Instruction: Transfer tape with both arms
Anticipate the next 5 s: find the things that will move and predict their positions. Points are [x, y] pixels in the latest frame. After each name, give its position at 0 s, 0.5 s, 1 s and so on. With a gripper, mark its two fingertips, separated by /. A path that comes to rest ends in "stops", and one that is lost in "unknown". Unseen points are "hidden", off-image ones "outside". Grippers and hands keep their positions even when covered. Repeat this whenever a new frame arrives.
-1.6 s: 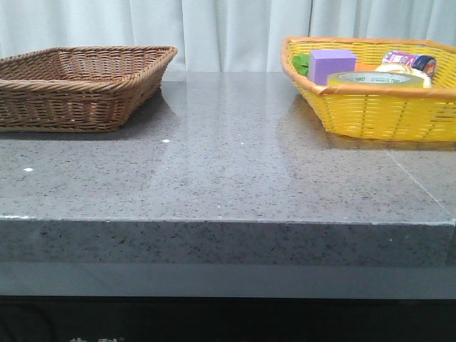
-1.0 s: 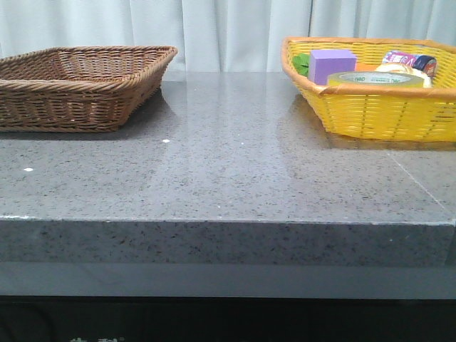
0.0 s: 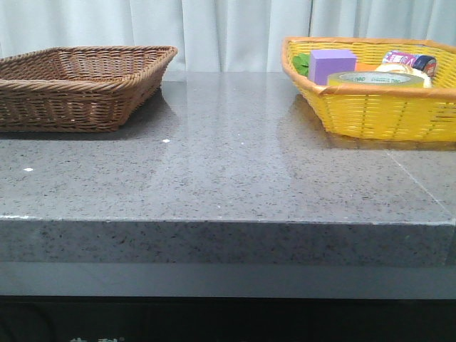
yellow tape roll: [375, 98] [375, 98] [375, 98] [375, 98] [375, 98] [375, 98] [376, 97] [386, 69] [304, 11] [223, 64] [207, 107]
robot's right gripper: outside outside outside outside outside [414, 36]/[455, 42] [393, 87]/[421, 90] [408, 62]/[424, 64] outside [223, 53]/[239, 53] [228, 93]/[249, 89]

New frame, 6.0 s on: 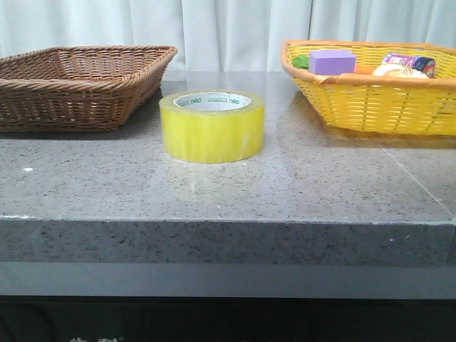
yellow tape roll: [212, 127] [212, 127] [212, 127] [212, 127] [212, 127] [212, 127] [210, 123] [182, 97] [122, 43] [75, 16] [73, 69]
robot's left gripper: outside outside outside outside [214, 51]/[232, 67] [222, 105]/[246, 122] [220, 141]/[233, 151] [236, 102]/[246, 106] [217, 6]/[229, 7] [90, 4]/[101, 5] [96, 76]/[110, 78]

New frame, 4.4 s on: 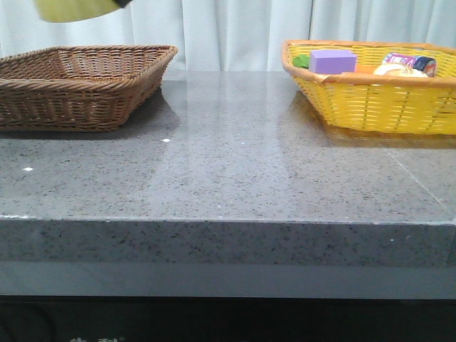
yellow tape roll: [77, 1] [70, 61] [79, 80] stops
robot's left gripper: outside [95, 68]/[106, 69] [89, 71]/[112, 74] outside outside outside outside stops

